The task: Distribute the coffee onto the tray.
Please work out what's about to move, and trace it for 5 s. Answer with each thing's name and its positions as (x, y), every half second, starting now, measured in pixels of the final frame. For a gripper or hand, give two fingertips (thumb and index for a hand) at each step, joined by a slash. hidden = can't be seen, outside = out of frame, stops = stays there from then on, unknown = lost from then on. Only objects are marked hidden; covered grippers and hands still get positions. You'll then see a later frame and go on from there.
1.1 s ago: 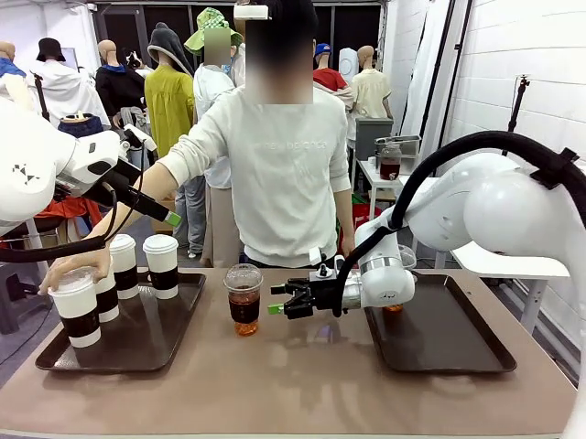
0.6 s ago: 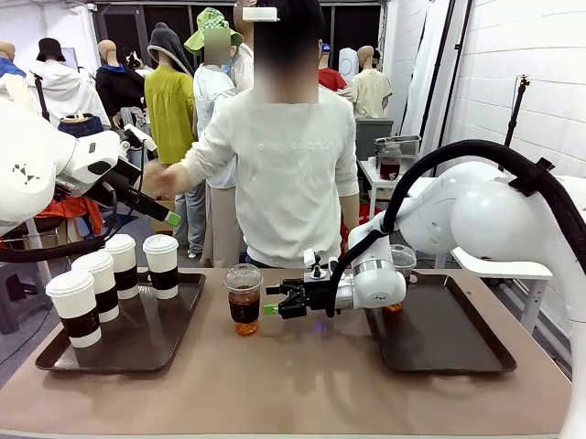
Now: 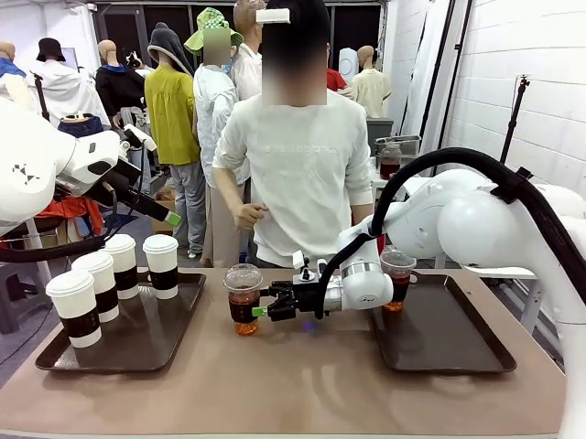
clear plastic cup of iced coffee: (244, 300) (239, 298) (239, 301) (239, 301) (238, 301) (236, 301) (233, 279) (248, 270) (265, 267) (276, 269) (301, 266)
hand on the left: (267, 209)/(262, 216) (255, 232)/(247, 241) (244, 252)/(238, 261) outside outside outside outside outside outside outside outside
robot's right gripper: (254, 295)/(251, 311) (244, 295)/(241, 311) (232, 300)/(232, 316) (228, 304)/(229, 319) (227, 305)/(227, 318) (224, 306)/(225, 316) (222, 284)/(221, 293) (233, 272)/(231, 282) (260, 273)/(256, 283) (260, 276)/(255, 286) (269, 276)/(265, 286)

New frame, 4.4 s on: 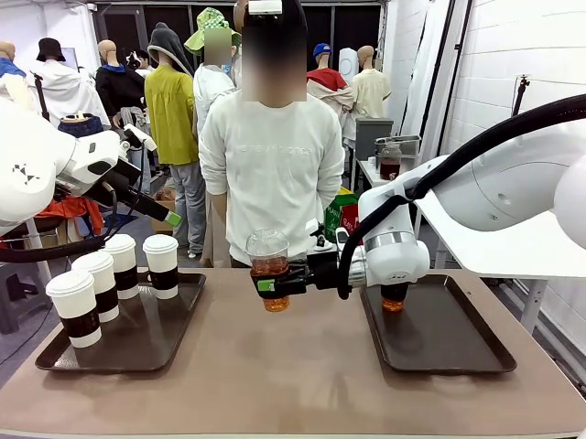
clear plastic cup of iced coffee: (271, 270) (296, 266) (321, 263) (351, 265) (378, 273) (393, 286) (400, 296) (407, 305) (410, 310) stops
robot's right gripper: (260, 276)/(256, 286) (263, 277)/(259, 287) (302, 269)/(299, 280) (337, 268)/(335, 279) (362, 277)/(362, 288) (378, 290)/(378, 303) (387, 299)/(386, 311) (395, 308)/(393, 318) (397, 312)/(394, 323) (401, 311)/(397, 325) (411, 310)/(406, 323)

